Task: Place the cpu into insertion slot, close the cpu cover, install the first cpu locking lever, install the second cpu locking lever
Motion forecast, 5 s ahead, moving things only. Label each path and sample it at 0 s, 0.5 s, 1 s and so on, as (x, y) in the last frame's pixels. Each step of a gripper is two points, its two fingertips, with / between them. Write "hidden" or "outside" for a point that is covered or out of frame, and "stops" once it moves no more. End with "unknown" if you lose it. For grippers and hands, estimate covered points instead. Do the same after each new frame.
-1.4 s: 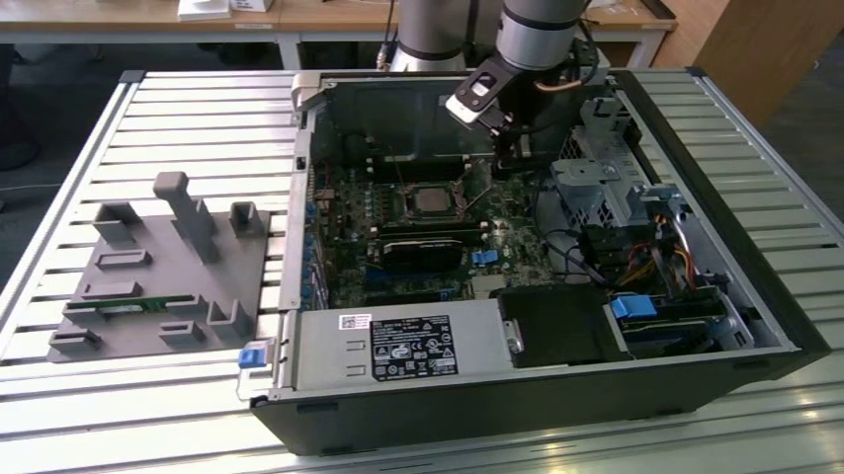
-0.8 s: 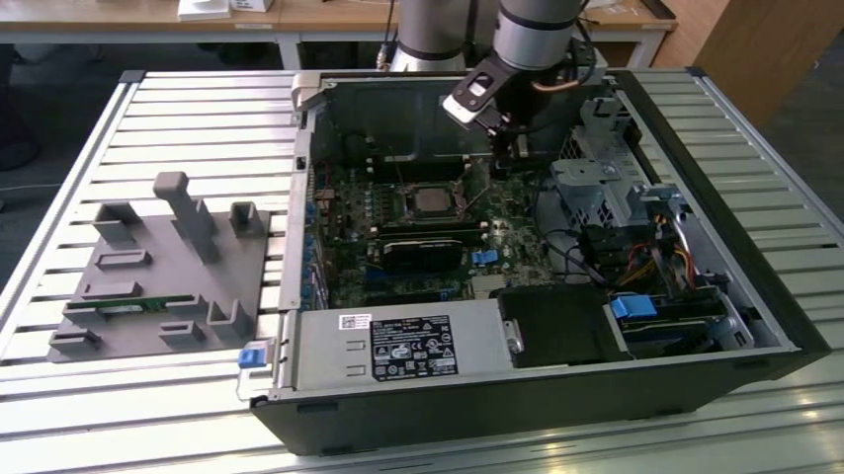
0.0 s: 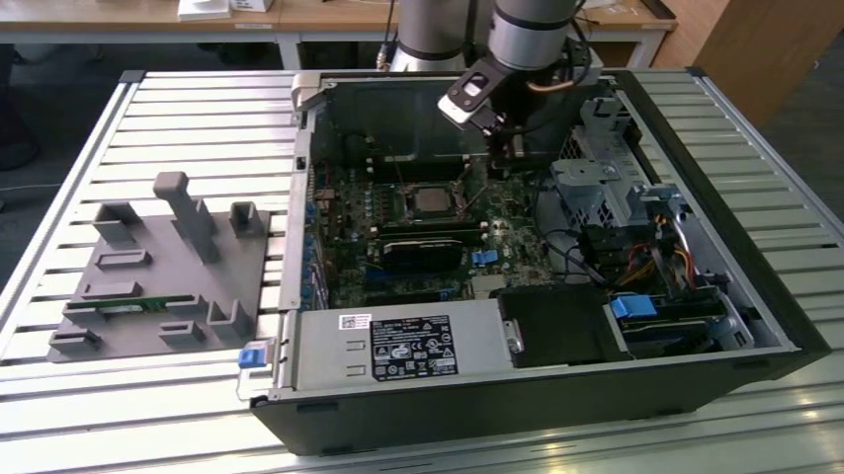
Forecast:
gripper: (492, 183)/(491, 183) (489, 183)/(489, 183) (487, 184)/(487, 183) (486, 184)/(486, 183) (484, 184)/(484, 183) (483, 184)/(483, 184) (481, 184)/(481, 184) stops

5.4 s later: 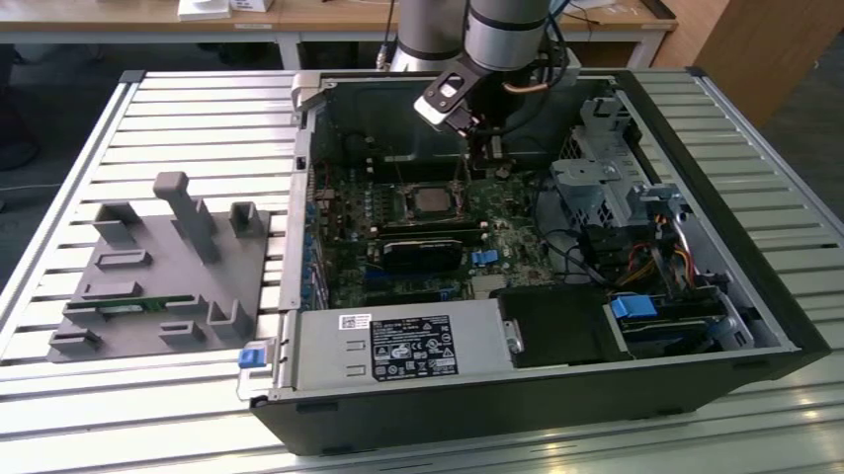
metal cpu locking lever: (467, 192) (466, 191) (465, 191) (464, 191) (463, 191) (462, 191) (459, 192) (455, 193) (452, 195) stops
gripper: (474, 185)/(474, 184) (473, 185)/(473, 184) (472, 185)/(472, 184) (471, 185)/(471, 185) (469, 185)/(469, 185) (467, 186)/(467, 186) (459, 188)/(459, 188) (450, 191)/(450, 191) (449, 194)/(449, 194) (442, 196)/(442, 196) (434, 198)/(434, 198)

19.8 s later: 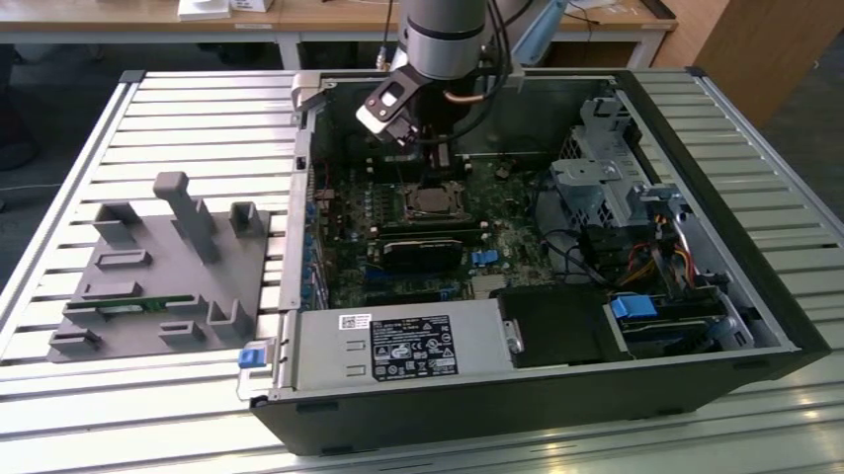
gripper: (431, 192)/(431, 191) (431, 189)/(431, 189) (431, 188)/(431, 187) (431, 185)/(431, 185) (432, 182)/(432, 181) (432, 178)/(432, 178) (433, 175)/(433, 175) stops

